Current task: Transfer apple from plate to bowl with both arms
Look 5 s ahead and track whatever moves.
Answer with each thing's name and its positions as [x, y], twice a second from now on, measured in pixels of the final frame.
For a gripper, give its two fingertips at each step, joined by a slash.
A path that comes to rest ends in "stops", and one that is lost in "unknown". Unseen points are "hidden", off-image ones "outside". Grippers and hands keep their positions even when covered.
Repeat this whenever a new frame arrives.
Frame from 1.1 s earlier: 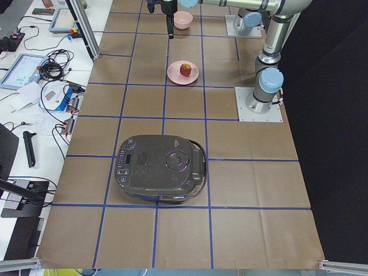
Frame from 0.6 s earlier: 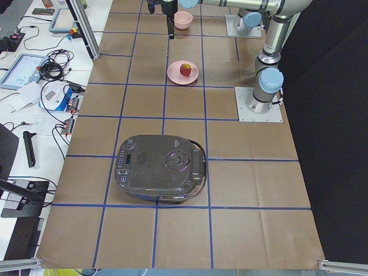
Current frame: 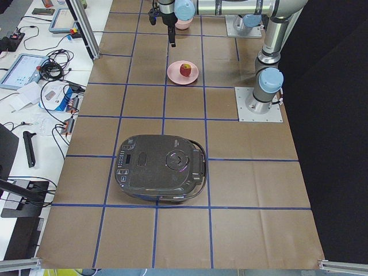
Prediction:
red-yellow apple: [186, 70] [186, 70] [186, 70] [186, 70] [183, 65] [179, 56] [178, 43] [179, 39] [180, 37] stops
pink bowl: [182, 20] [182, 20] [182, 20] [182, 20] hidden hidden [177, 34] [178, 37] stops
left gripper: outside outside [179, 9]/[178, 5] [181, 15]/[181, 11] [180, 18]/[180, 15] [178, 21]/[178, 18] [177, 28]/[177, 26] [176, 25]/[176, 21] [175, 20]/[175, 16] outside outside
right gripper: [174, 47]/[174, 39] [181, 63]/[181, 55] [186, 74]/[186, 66] [185, 75]/[185, 67] [182, 70]/[182, 62] [178, 60]/[178, 53] [177, 48]/[177, 41] [179, 43]/[179, 37] [181, 41]/[180, 34] stops

